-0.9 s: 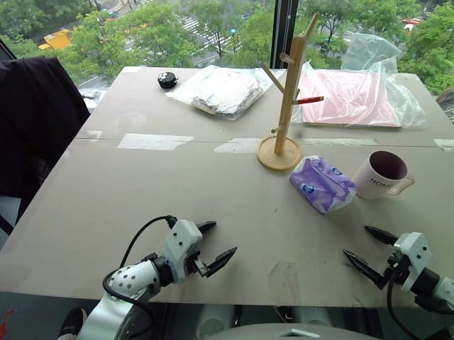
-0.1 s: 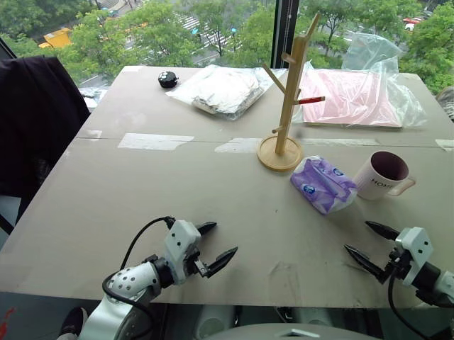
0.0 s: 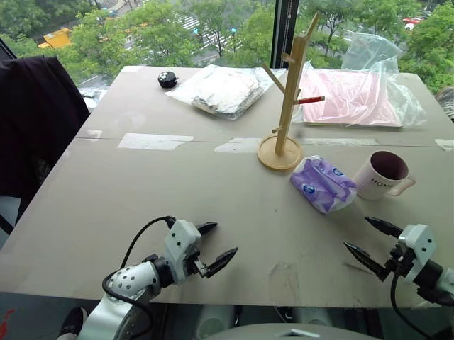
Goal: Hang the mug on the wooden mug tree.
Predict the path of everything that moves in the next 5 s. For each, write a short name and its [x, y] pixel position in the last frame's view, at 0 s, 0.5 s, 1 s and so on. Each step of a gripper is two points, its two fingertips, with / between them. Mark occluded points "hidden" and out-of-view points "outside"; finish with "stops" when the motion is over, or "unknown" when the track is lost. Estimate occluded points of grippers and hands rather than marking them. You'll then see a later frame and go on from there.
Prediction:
purple tissue pack: [323, 184] [323, 186] [320, 188] [322, 181] [399, 163] [449, 184] [448, 196] stops
pale pink mug: [382, 175] [382, 175] [382, 175] [382, 175] [382, 175] [382, 175] [382, 175] [382, 175] [380, 176] [376, 177] [369, 176]
left gripper: [218, 223]/[238, 248] [239, 200]/[254, 234] [247, 190]/[262, 227] [256, 181]/[270, 219] [298, 157]/[313, 198] [328, 143]/[343, 185] [313, 160]/[327, 198] [304, 168]/[317, 203] [301, 171]/[316, 205] [300, 170]/[316, 204] [295, 164]/[315, 195]
right gripper: [365, 217]/[343, 242] [339, 182]/[318, 204] [331, 182]/[316, 196] [331, 183]/[323, 187] outside outside [446, 198]/[411, 200] [429, 194]/[395, 194] [417, 191]/[391, 192] [404, 188]/[390, 190] [390, 183]/[385, 188]

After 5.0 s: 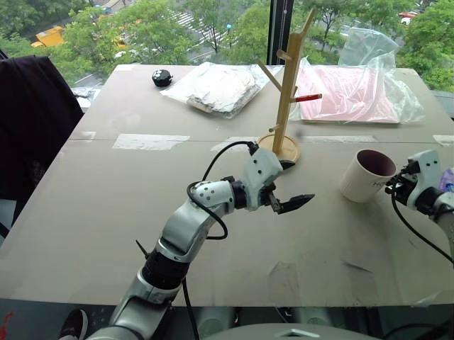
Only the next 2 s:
pale pink mug: [369, 176] [340, 127] [323, 120] [307, 126] [305, 127]
left gripper: [295, 164]/[315, 195] [259, 132]/[289, 154] [248, 124]/[282, 145] [245, 131]/[279, 153] [219, 164]/[248, 182]
right gripper: [390, 183]/[385, 188] [355, 98]/[352, 102] [329, 84]/[327, 92] [320, 92]/[317, 113] [357, 132]/[343, 156]

